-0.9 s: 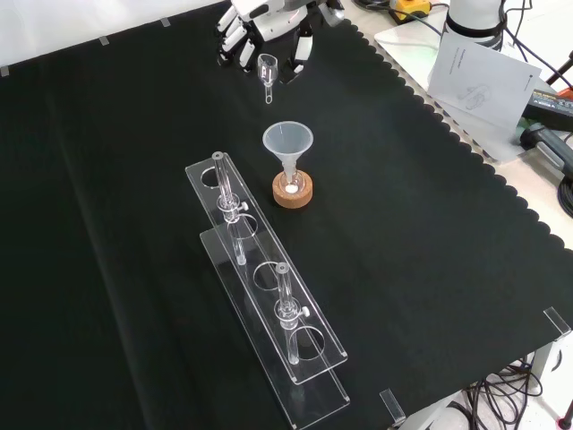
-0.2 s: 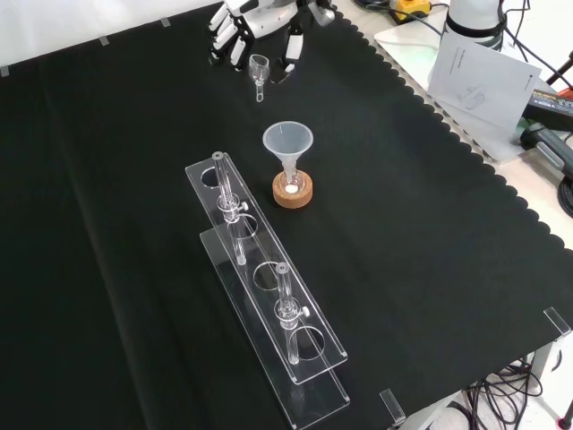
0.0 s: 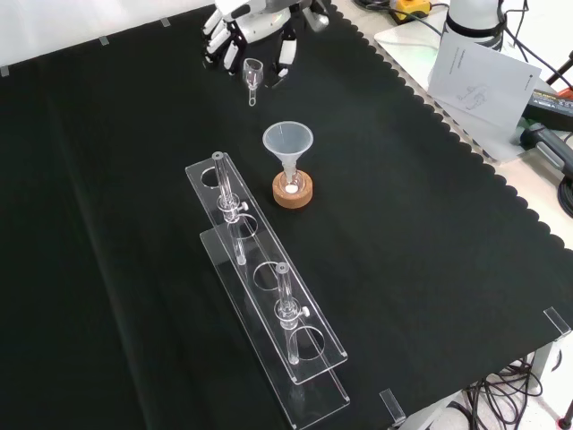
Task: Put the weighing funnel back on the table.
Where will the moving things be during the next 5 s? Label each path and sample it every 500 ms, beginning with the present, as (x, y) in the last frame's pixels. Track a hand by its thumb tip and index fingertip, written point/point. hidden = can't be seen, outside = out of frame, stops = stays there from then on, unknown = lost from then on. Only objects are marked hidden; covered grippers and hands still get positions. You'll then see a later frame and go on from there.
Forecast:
clear glass weighing funnel: (252, 78) (239, 85) (227, 112) (218, 133) (218, 149) (218, 161) (216, 166) (215, 168) (213, 170) (211, 176) (208, 180)
five-fingered robot hand: (269, 82)/(237, 73) (255, 90)/(223, 81) (244, 116)/(209, 110) (236, 135)/(201, 132) (236, 152)/(201, 149) (236, 164)/(200, 161) (234, 169)/(198, 166) (233, 171)/(196, 168) (231, 173)/(195, 169) (235, 171)/(181, 170) (239, 162)/(176, 161)

